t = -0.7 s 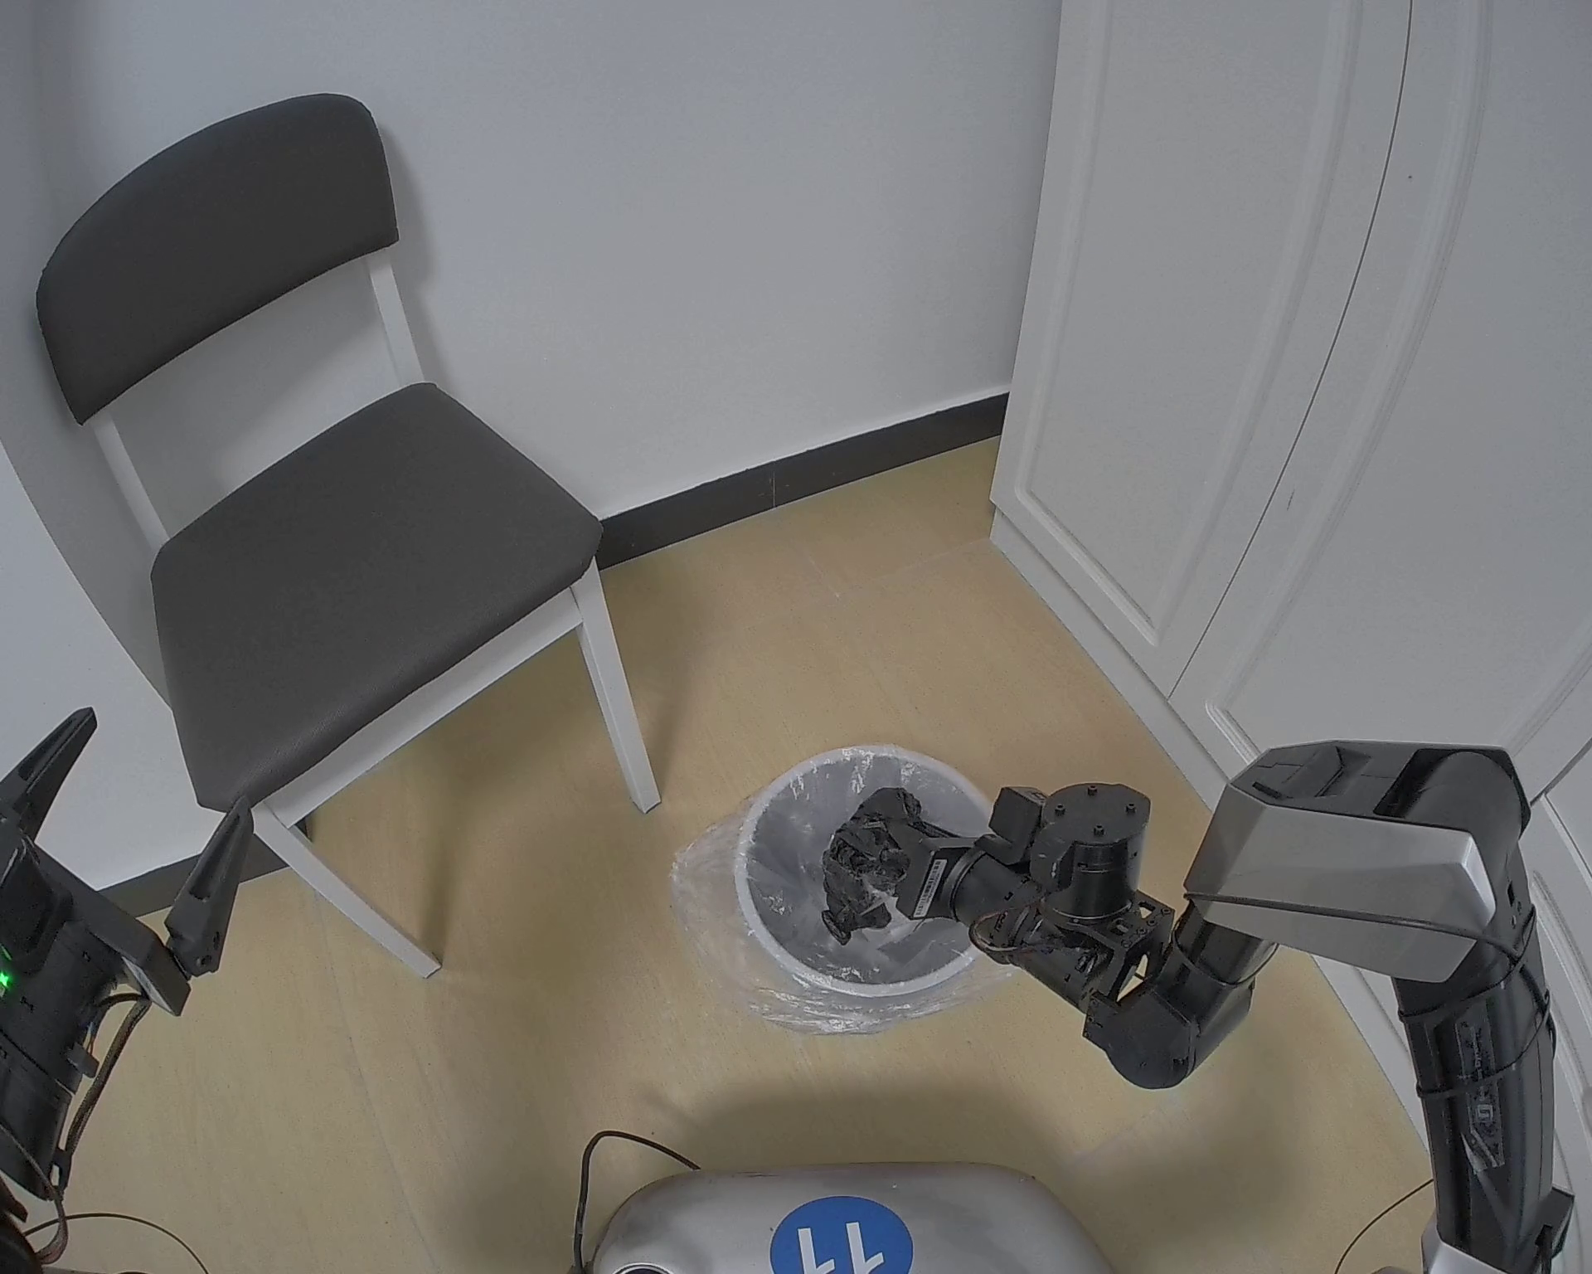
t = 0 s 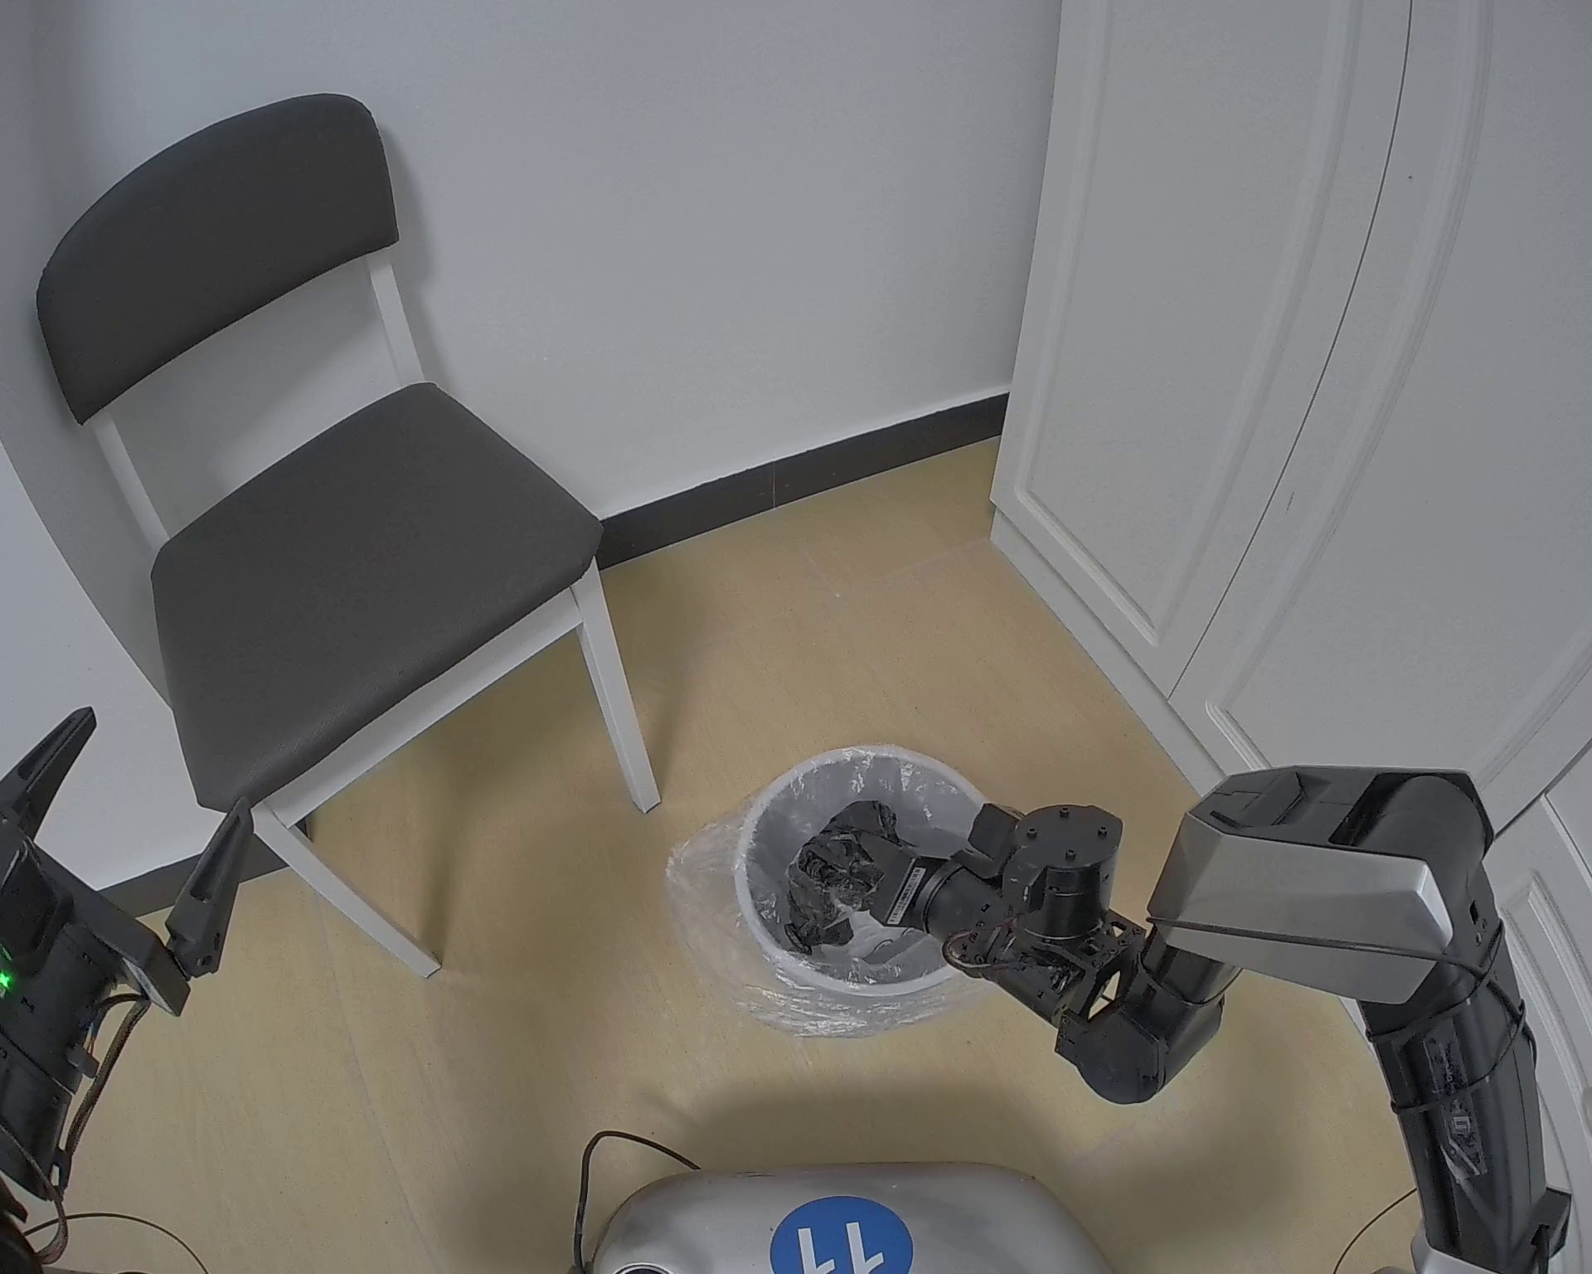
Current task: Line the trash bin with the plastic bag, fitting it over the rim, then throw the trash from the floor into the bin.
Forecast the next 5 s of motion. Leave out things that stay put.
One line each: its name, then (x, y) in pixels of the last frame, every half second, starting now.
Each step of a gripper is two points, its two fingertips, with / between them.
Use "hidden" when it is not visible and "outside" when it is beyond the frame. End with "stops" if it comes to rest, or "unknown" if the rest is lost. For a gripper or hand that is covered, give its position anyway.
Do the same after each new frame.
crumpled black plastic bag: (838, 873) (876, 844) (881, 843) (858, 874) (862, 885) (864, 886) (851, 895) (828, 913) stops
robot's right gripper: (868, 835)/(874, 836) (914, 815)/(919, 816) (943, 780)/(948, 781) (864, 859)/(869, 860) (894, 853)/(899, 854) (895, 855)/(900, 856) (858, 832)/(934, 845) (863, 798)/(947, 809) (940, 757)/(1036, 744) (1000, 723)/(1101, 697) (1010, 674)/(1123, 630)

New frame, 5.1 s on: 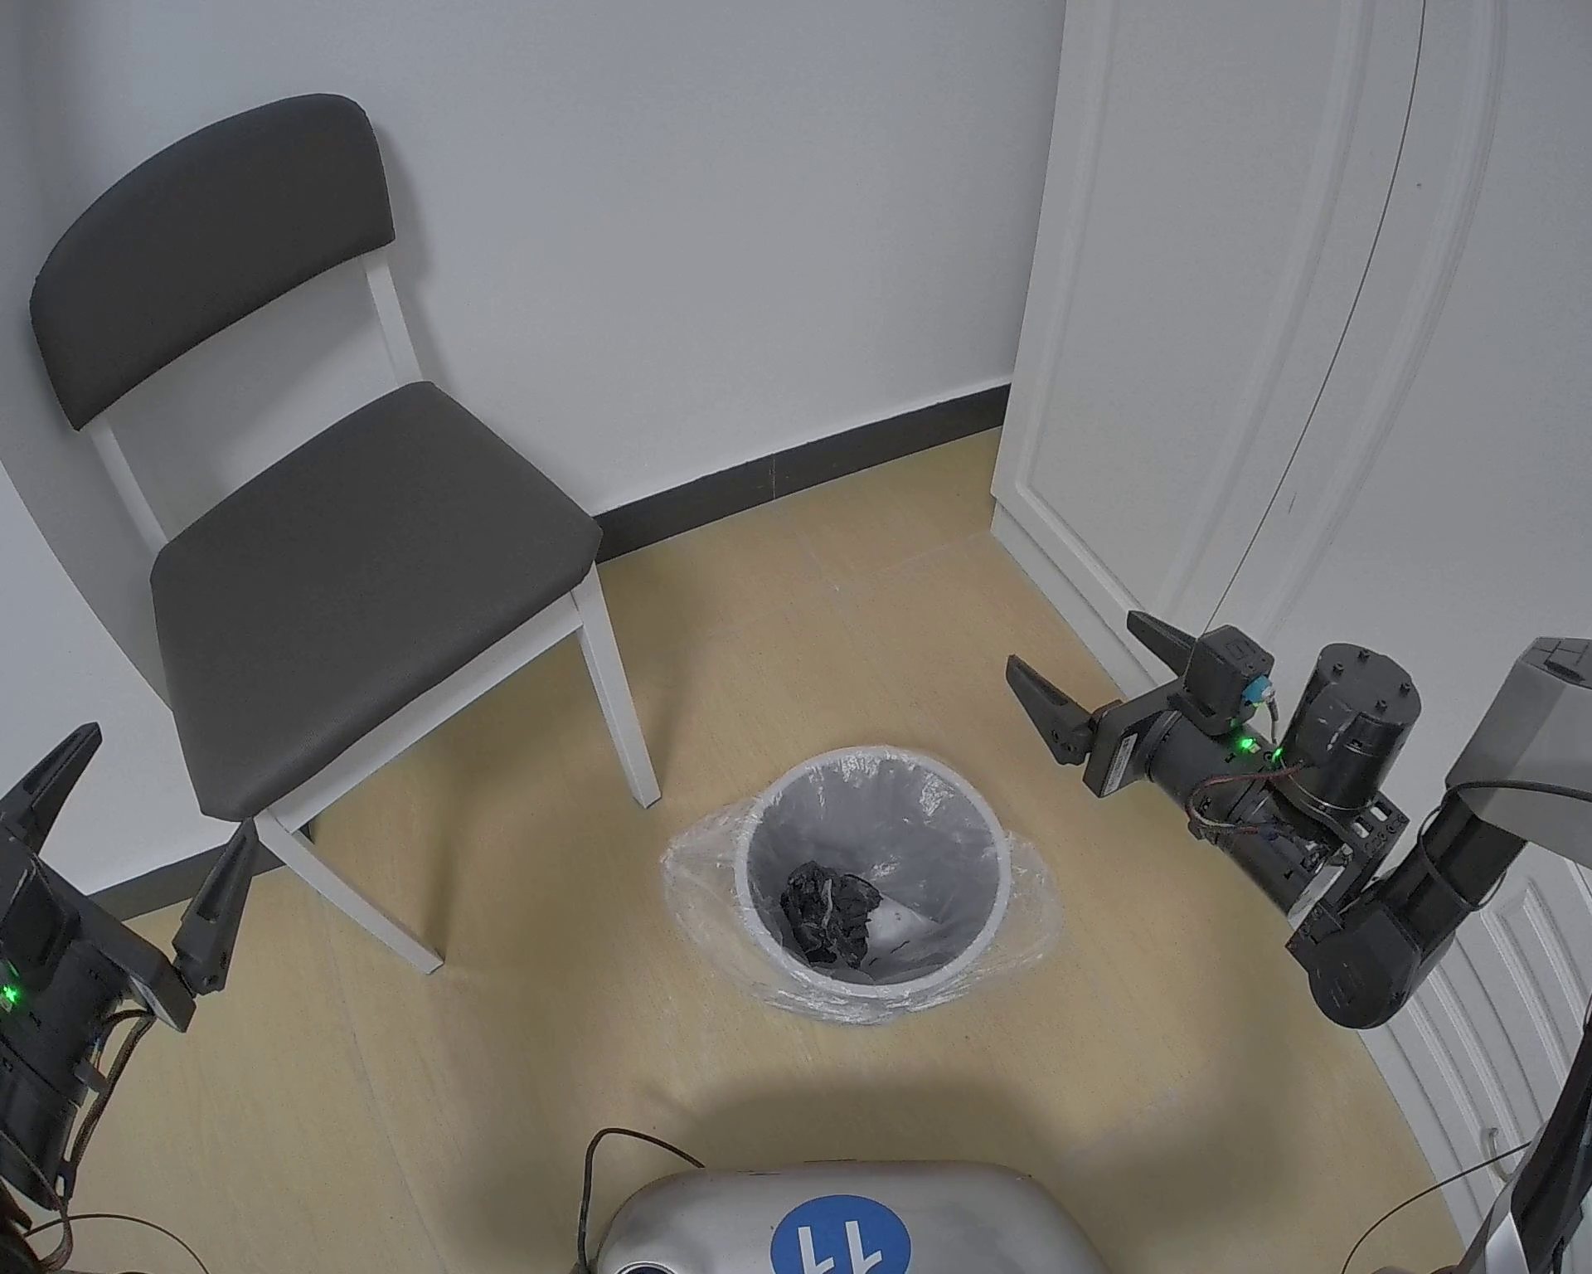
robot's left gripper: (96, 736)/(245, 826) (75, 691)/(220, 765) (53, 719)/(178, 746) outside/(72, 746) outside/(14, 903) outside outside outside/(8, 994) (45, 1053)/(153, 1100) (72, 1070)/(186, 1128) (72, 1069)/(187, 1128)
robot's right gripper: (1015, 662)/(1130, 618) (1134, 632)/(1244, 603) (1287, 686)/(1396, 662) (1545, 763)/outside outside outside outside outside outside (1538, 1029)/outside (1483, 1086)/(1569, 1012)

